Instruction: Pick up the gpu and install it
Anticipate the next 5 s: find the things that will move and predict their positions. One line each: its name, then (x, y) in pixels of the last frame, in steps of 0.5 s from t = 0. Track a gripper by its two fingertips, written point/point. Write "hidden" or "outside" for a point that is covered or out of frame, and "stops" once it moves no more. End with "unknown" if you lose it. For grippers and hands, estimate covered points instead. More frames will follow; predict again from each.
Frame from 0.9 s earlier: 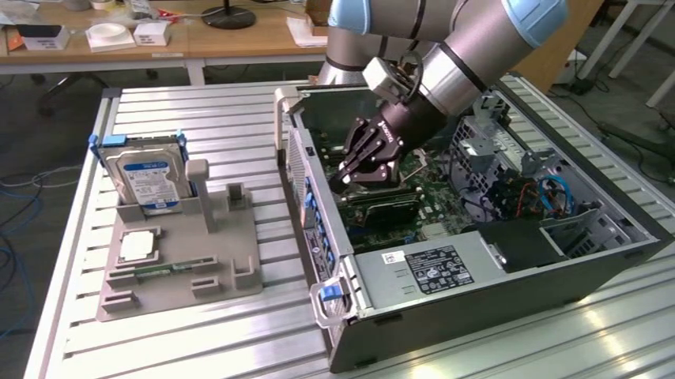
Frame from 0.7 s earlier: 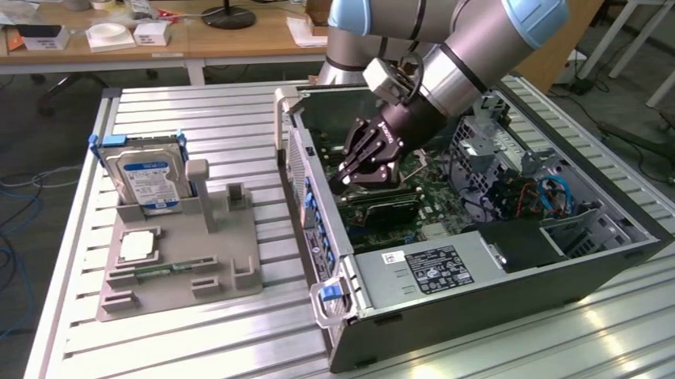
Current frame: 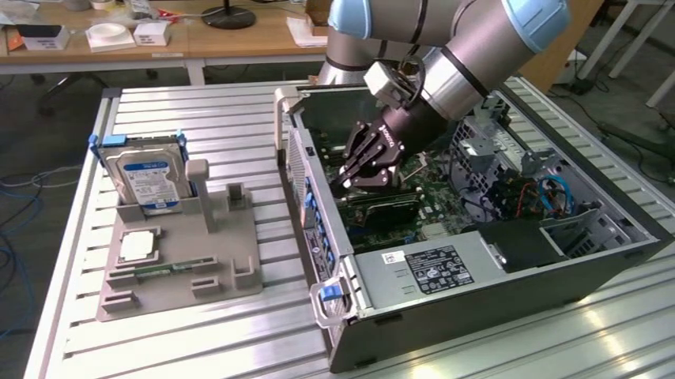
black robot gripper: (331, 187)/(333, 193) (331, 189)/(333, 194) (330, 190)/(332, 195) (331, 192)/(333, 197) (333, 193)/(336, 198) (337, 194)/(339, 199) (340, 197)/(342, 202) (340, 202)/(342, 207) (337, 205)/(340, 211) stops

